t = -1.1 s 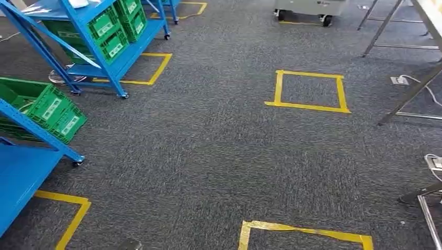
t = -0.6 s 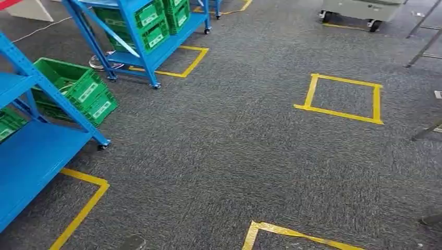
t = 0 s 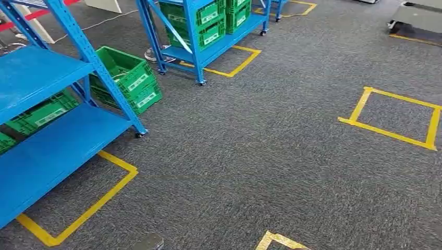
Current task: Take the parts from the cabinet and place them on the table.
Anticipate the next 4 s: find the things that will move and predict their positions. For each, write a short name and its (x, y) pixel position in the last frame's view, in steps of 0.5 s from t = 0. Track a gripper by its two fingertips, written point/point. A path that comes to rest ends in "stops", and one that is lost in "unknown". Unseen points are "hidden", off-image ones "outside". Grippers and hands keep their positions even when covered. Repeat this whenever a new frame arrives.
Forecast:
left gripper: (153, 235)/(160, 239) (139, 239)/(146, 242) (136, 239)/(143, 242) (132, 239)/(139, 242) (131, 239)/(137, 242) (132, 239)/(139, 241) stops

